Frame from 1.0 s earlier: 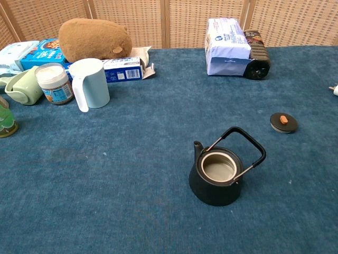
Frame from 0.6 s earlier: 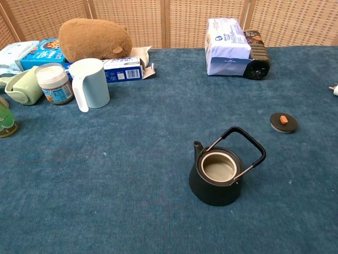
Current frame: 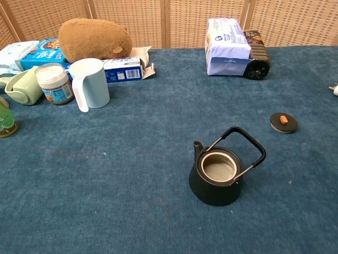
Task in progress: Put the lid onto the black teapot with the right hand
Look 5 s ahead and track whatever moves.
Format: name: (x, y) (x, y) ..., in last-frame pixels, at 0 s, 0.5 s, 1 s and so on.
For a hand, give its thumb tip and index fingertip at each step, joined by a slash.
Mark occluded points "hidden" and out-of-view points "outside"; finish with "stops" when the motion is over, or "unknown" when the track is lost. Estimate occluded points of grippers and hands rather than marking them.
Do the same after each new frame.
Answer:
black teapot lid with orange knob: (284, 123) (284, 123) (284, 123) (284, 123) (284, 123) (284, 123) (284, 123) (284, 123) (283, 122) (283, 108) (275, 103)
right robot hand: outside (301, 122)/(271, 76) (276, 124)/(254, 91) (285, 128)/(265, 97) (290, 131)/(271, 102) (290, 133)/(272, 106) (289, 133)/(273, 108) (288, 133)/(274, 110) (286, 133)/(275, 112) (288, 121)/(274, 98) (283, 117)/(263, 90)

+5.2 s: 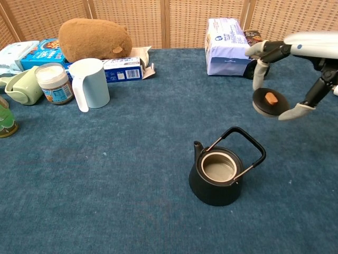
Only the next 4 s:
black teapot lid with orange knob: (270, 102) (232, 124) (213, 144) (222, 152) (222, 160) (223, 160) (221, 163) (219, 166) (219, 166)
right robot hand: (279, 118)/(256, 89) (242, 141)/(216, 111) (224, 161)/(199, 131) (232, 169)/(206, 140) (234, 177)/(207, 147) (234, 176)/(208, 148) (236, 176)/(206, 146) (242, 156)/(205, 119) (285, 94)/(255, 42)

